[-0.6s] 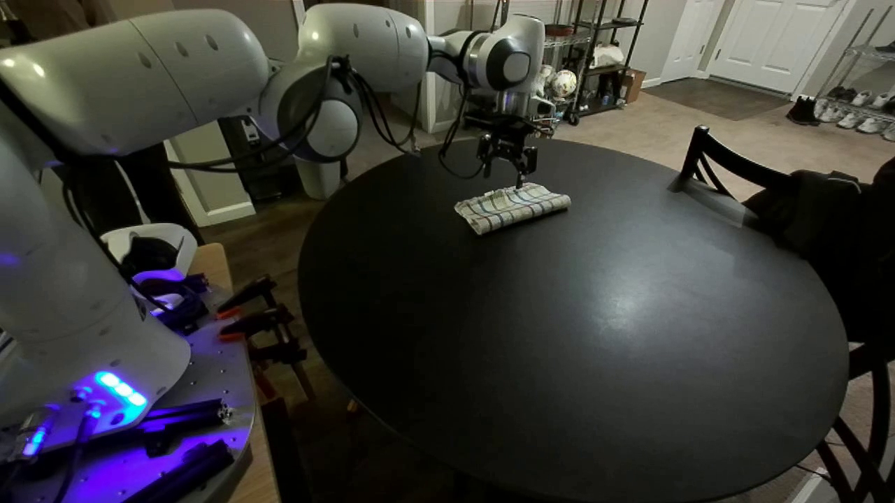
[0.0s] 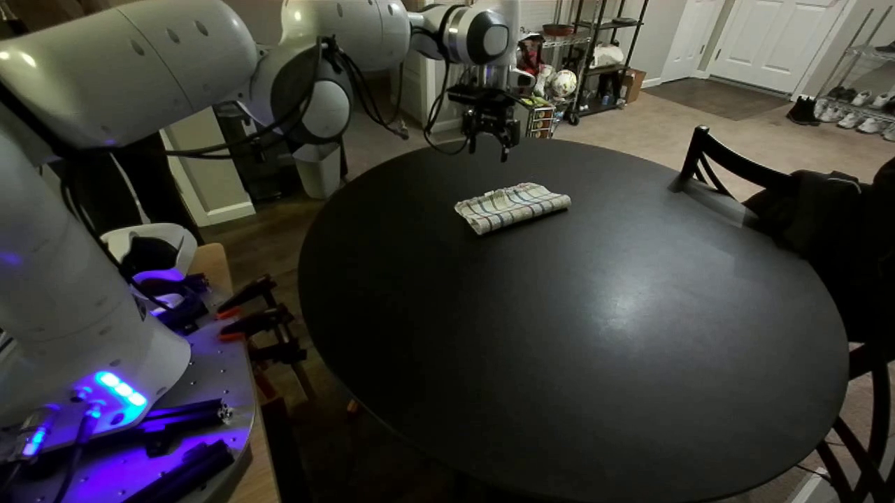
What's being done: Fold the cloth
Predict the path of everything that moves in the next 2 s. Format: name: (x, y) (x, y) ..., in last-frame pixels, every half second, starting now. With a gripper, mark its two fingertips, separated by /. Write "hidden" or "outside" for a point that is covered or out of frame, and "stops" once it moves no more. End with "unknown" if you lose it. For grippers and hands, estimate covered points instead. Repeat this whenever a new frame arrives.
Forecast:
gripper: (503, 161)/(475, 153) (501, 129)/(475, 121) (507, 114)/(487, 102) stops

